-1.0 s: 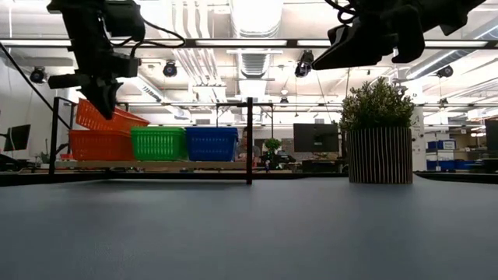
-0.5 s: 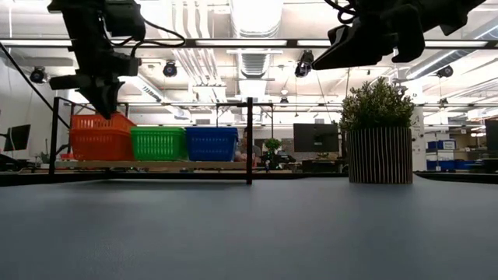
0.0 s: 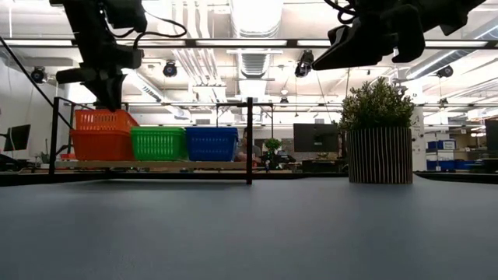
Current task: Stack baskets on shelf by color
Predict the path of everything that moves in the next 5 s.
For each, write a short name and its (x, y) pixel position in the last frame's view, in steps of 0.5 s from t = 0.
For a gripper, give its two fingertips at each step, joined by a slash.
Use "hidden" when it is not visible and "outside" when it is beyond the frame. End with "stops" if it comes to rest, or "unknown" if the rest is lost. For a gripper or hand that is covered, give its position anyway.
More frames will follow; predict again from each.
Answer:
orange plastic basket: (106, 127) (104, 128) (102, 143) stops
robot's left gripper: (117, 106)/(114, 108) (115, 108)/(112, 109) (120, 106)/(117, 108) (125, 113)/(123, 116) (148, 70)/(148, 70) (132, 78)/(132, 78) (117, 88)/(117, 88) (121, 87)/(121, 87) (122, 89)/(122, 89) stops
robot's right gripper: (317, 67)/(315, 67) (317, 67)/(315, 67) (317, 67)/(315, 67) (319, 71)/(317, 71) (323, 79)/(321, 79) (353, 74)/(351, 74) (372, 66)/(371, 66) (383, 50)/(382, 49) (400, 48)/(398, 49) (401, 66)/(398, 68) (401, 67)/(398, 68)

